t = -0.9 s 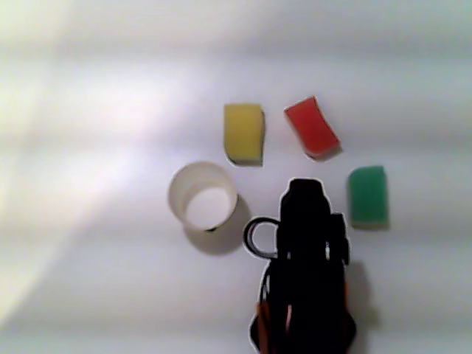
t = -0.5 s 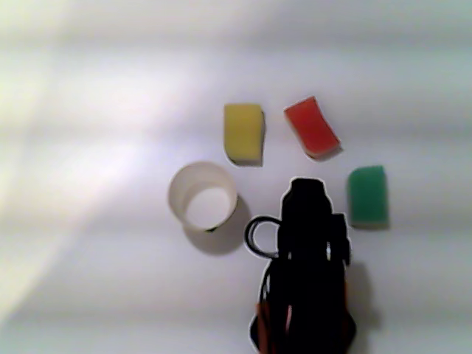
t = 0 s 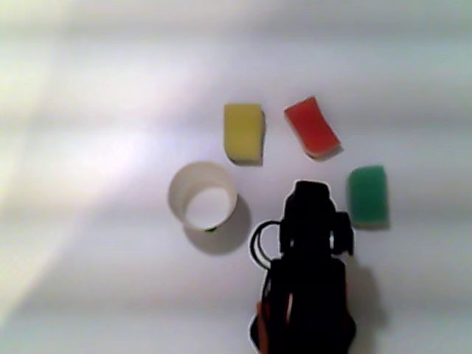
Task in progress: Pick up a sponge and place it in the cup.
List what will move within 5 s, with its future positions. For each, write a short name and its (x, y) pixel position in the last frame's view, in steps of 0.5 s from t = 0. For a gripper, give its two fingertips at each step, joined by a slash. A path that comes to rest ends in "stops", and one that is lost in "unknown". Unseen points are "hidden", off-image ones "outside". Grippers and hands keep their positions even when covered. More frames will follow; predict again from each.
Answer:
red sponge: (313, 128) (313, 128) (313, 128) (313, 128) (313, 128) (313, 128) hidden hidden hidden hidden (280, 144)
black robot gripper: (310, 214)/(310, 209) (313, 187)/(313, 183) (312, 154)/(312, 149) (314, 136)/(308, 125) (323, 133)/(302, 113) (325, 136)/(297, 113) (320, 140)/(294, 118) (315, 139)/(291, 120) (310, 138)/(289, 123) (314, 137)/(296, 123) (299, 146)/(288, 130)

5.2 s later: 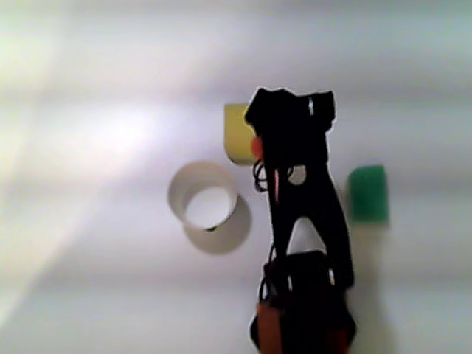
red sponge: (280, 144) (206, 177) (204, 197) stops
black robot gripper: (286, 151)/(279, 135) (217, 183)/(207, 169) (214, 198)/(196, 170) (215, 193)/(196, 163) (277, 100)/(274, 88) (308, 109)/(308, 100) (323, 131)/(324, 123) (312, 173)/(313, 167) (306, 200)/(306, 195) (305, 206)/(305, 202) (304, 207)/(304, 203)

